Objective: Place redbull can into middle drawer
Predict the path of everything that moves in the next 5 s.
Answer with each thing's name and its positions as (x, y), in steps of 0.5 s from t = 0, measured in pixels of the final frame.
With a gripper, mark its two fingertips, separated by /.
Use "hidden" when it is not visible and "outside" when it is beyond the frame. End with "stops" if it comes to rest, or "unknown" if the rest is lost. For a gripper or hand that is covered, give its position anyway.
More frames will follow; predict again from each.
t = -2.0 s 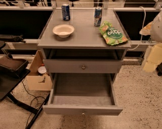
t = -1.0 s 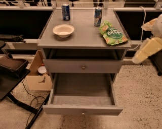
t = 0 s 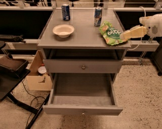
robot gripper with yellow fingers: (120, 37)/(121, 35) (117, 36)/(119, 34) (115, 35)/(117, 33) (112, 30)/(114, 28) (107, 23)/(110, 22) (102, 16)/(104, 15) (96, 9)/(99, 9) (93, 12)/(98, 10) (90, 14)/(97, 11) (89, 15)/(96, 12) (93, 14)/(96, 12)

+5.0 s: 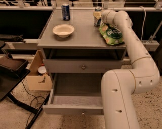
blue and silver Red Bull can: (98, 17) (99, 14) (100, 12) (104, 10) (113, 8) (122, 5) (129, 11) (136, 24) (141, 41) (135, 47) (128, 53)
robot gripper with yellow fingers: (93, 14)/(96, 12) (95, 12)/(97, 10) (96, 9)/(99, 7) (100, 6)/(103, 5) (109, 4)/(112, 3) (118, 1)/(122, 1) (124, 8)/(129, 5) (130, 22)/(136, 18) (135, 39)/(141, 35) (128, 46)/(134, 42) (122, 52)/(128, 48)

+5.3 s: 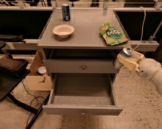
blue and silver Red Bull can: (123, 58) (119, 58) (112, 66) (102, 76) (92, 86) (90, 86) (85, 87) (81, 88) (78, 90) stops
robot gripper with yellow fingers: (118, 57)/(123, 52) (114, 58)/(119, 53) (107, 66)/(112, 60) (97, 77)/(102, 70) (88, 87)/(92, 80) (86, 88)/(89, 80) (82, 88)/(84, 81) (77, 90)/(79, 83) (74, 92)/(76, 85) stops

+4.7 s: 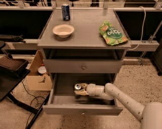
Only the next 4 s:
robot gripper with yellow fingers: (74, 92)/(76, 85) (75, 93)/(78, 83) (76, 99)/(81, 79) (77, 97)/(81, 77) (79, 95)/(82, 77) (83, 92)/(84, 77) (85, 89)/(84, 83) (91, 87)/(90, 86) (98, 91)/(97, 90)

